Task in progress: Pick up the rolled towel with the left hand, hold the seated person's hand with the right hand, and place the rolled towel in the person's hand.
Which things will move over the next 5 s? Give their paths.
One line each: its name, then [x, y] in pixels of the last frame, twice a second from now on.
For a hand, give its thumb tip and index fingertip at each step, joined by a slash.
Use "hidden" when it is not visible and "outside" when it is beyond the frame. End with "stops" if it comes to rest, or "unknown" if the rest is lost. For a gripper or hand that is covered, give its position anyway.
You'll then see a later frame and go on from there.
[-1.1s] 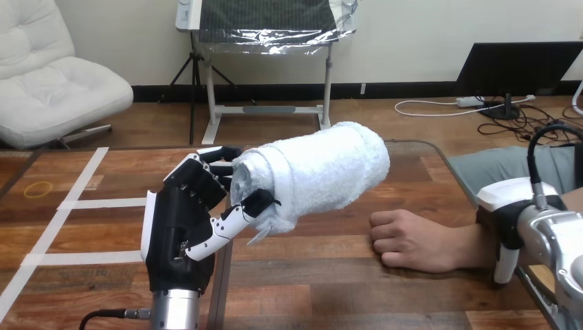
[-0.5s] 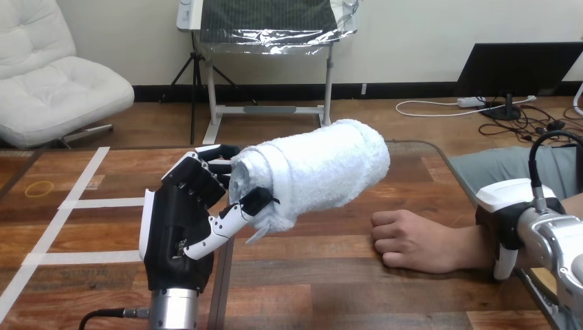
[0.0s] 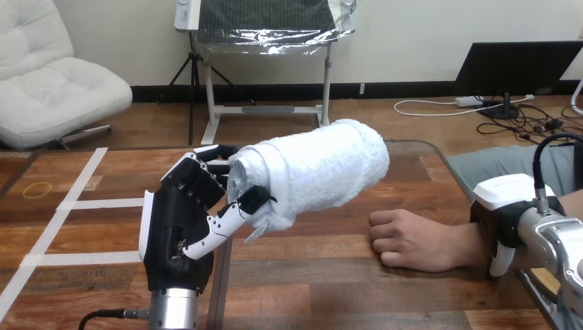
rolled white towel: [309, 171] [307, 171] [305, 170] [302, 169] [299, 169] [301, 170] [306, 171] [313, 172] [324, 170] [332, 160] [339, 161]
left robot hand: [268, 193]/[237, 150] [267, 193]/[235, 151] [265, 192]/[233, 151] [262, 191]/[230, 151] [260, 191]/[228, 152] [263, 191]/[232, 152] [271, 189]/[241, 150] [281, 184]/[252, 147] [296, 172]/[269, 137] [315, 158]/[287, 125] [326, 158]/[298, 125]
right robot hand: [493, 278]/[474, 216] [490, 278]/[473, 215] [489, 277]/[474, 215] [488, 277]/[476, 214] [486, 270]/[477, 206] [481, 257]/[478, 191] [478, 245]/[478, 177] [475, 235]/[477, 165] [472, 232]/[475, 160] [472, 229]/[475, 157] [476, 233]/[479, 160]
human hand: [383, 216]/[372, 223] [383, 214]/[371, 221] [382, 209]/[370, 218] [380, 200]/[365, 212] [382, 178]/[353, 208] [387, 147]/[340, 211] [392, 129]/[330, 217] [394, 115]/[321, 223] [380, 118]/[316, 229] [366, 123]/[326, 205] [369, 130]/[334, 201]

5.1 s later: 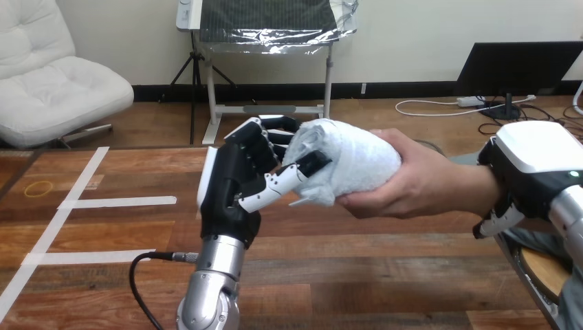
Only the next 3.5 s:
rolled white towel: [341, 161] [349, 165] [360, 171] [383, 188] [402, 200] [409, 202] [414, 196] [417, 183]
left robot hand: [328, 158]/[300, 125] [336, 159]/[309, 128] [347, 163]/[323, 133] [373, 179]/[355, 145] [393, 188]/[380, 148] [391, 180]/[381, 128] [383, 174]/[368, 108] [380, 173]/[355, 99]
right robot hand: [477, 233]/[480, 160] [482, 238]/[486, 164] [486, 242]/[488, 167] [483, 242]/[472, 162] [482, 243]/[464, 153] [476, 247]/[458, 149] [467, 251]/[448, 150] [460, 251]/[443, 147]
human hand: [370, 131]/[336, 200] [379, 136]/[345, 204] [390, 143]/[356, 211] [410, 155]/[379, 232] [425, 162]/[400, 245] [432, 163]/[407, 247] [441, 162]/[404, 243] [451, 158]/[399, 232]

